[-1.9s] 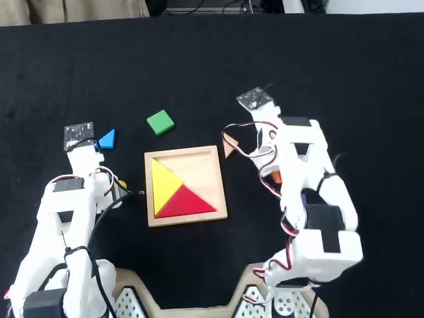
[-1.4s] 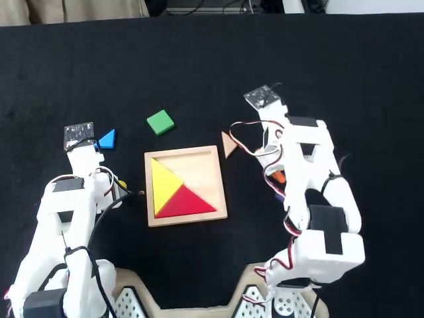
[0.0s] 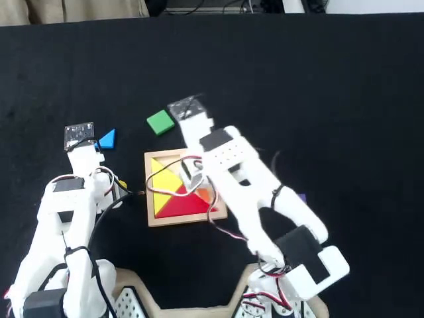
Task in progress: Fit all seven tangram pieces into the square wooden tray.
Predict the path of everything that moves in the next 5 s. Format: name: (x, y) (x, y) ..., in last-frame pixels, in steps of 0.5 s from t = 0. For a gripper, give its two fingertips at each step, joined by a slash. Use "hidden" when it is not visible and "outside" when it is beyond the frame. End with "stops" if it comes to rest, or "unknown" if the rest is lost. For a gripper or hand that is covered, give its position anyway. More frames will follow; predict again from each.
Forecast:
right gripper: (195, 185)/(210, 178) (192, 184)/(207, 176) (192, 184)/(207, 176) (192, 185)/(208, 177) (192, 185)/(208, 177) (191, 179)/(206, 171) (190, 173)/(205, 165) (191, 173)/(205, 164) (196, 180)/(210, 171) (205, 178)/(219, 170) (235, 166)/(249, 161)

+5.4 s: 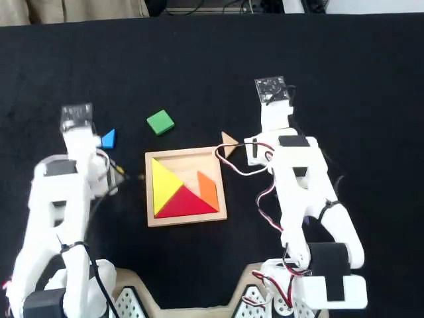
purple triangle: (297, 203) (297, 203) (297, 203) (297, 203) (297, 203) (299, 206) (290, 207) (266, 202) (254, 196) stops
left gripper: (89, 170)/(94, 169) (79, 117)/(84, 117) (142, 133)/(148, 136) (241, 167)/(246, 171) (275, 180)/(286, 190) (287, 186)/(301, 201) (284, 190)/(295, 202) (265, 173)/(275, 184) (252, 160)/(259, 175) (254, 176)/(257, 198) (253, 179)/(252, 203)
right gripper: (269, 160)/(284, 158) (269, 160)/(284, 158) (288, 158)/(302, 158) (368, 187)/(379, 195) (383, 195)/(393, 204) (380, 197)/(390, 206) (380, 197)/(390, 206) (380, 197)/(390, 206) (377, 195)/(387, 204) (373, 193)/(384, 202) (379, 194)/(389, 203)

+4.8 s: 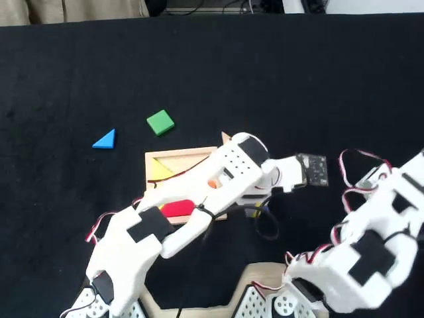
purple triangle: (254, 196) (254, 196) (254, 196) (254, 197) (256, 197) (257, 197) (259, 197) (260, 198) (243, 179) (226, 159) (210, 160)
left gripper: (252, 178)/(254, 203) (255, 181)/(250, 203) (258, 183)/(251, 203) (259, 184)/(252, 203) (259, 185)/(252, 202) (261, 185)/(254, 202) (263, 186)/(257, 203) (264, 187)/(257, 203) (245, 167)/(240, 184) (226, 147)/(223, 164) (212, 149)/(207, 165)

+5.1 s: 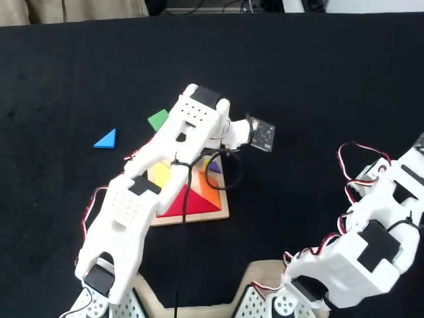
left gripper: (210, 151)/(203, 167) (209, 152)/(201, 169) (203, 139)/(201, 158) (172, 104)/(180, 119) (95, 131)/(107, 134) (83, 175)/(92, 173) (86, 186)/(95, 184) stops
right gripper: (378, 189)/(388, 198) (378, 189)/(388, 198) (374, 186)/(385, 194) (338, 165)/(350, 169) (240, 162)/(251, 157) (191, 167)/(200, 161) (189, 170)/(198, 163) (194, 172)/(201, 167) (196, 176)/(204, 170) (197, 180)/(204, 174) (195, 154)/(203, 148)

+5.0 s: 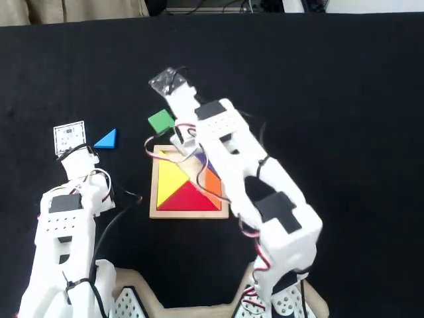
orange parallelogram: (213, 189) (213, 189) (213, 189) (213, 192) (214, 199) stops
purple triangle: (211, 160) (211, 160) (211, 160) (211, 162) (211, 170) stops
small tan triangle: hidden (230, 142) (230, 142) (230, 142) (230, 142) (230, 142) (231, 143) (236, 144) (245, 148) (267, 168) (280, 180)
square wooden tray: (190, 182) (190, 182) (189, 182) (190, 185) (190, 193) stops
large yellow triangle: (169, 180) (169, 180) (168, 179) (169, 183) (169, 191) stops
large red triangle: (188, 200) (188, 200) (187, 199) (188, 203) (189, 211) stops
right gripper: (195, 154)/(203, 148) (195, 148)/(201, 141) (180, 152)/(184, 144) (182, 155)/(185, 147) (182, 159)/(185, 151) (210, 141)/(220, 131) (223, 141)/(238, 129) (229, 147)/(244, 135) (239, 150)/(252, 140) (261, 164)/(274, 156) (274, 180)/(286, 171)

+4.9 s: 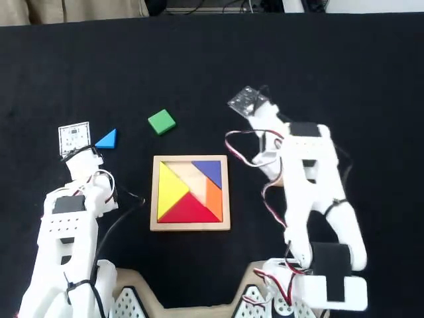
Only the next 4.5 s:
small tan triangle: (280, 180) hidden hidden (279, 178) (271, 178) (267, 177) stops
right gripper: (273, 179)/(286, 170) (277, 186)/(288, 176) (280, 192)/(291, 181) (277, 186)/(287, 173) (275, 184)/(284, 169) (270, 184)/(276, 167) (269, 184)/(273, 165) (272, 184)/(276, 166) (268, 184)/(272, 168) (265, 182)/(268, 168)

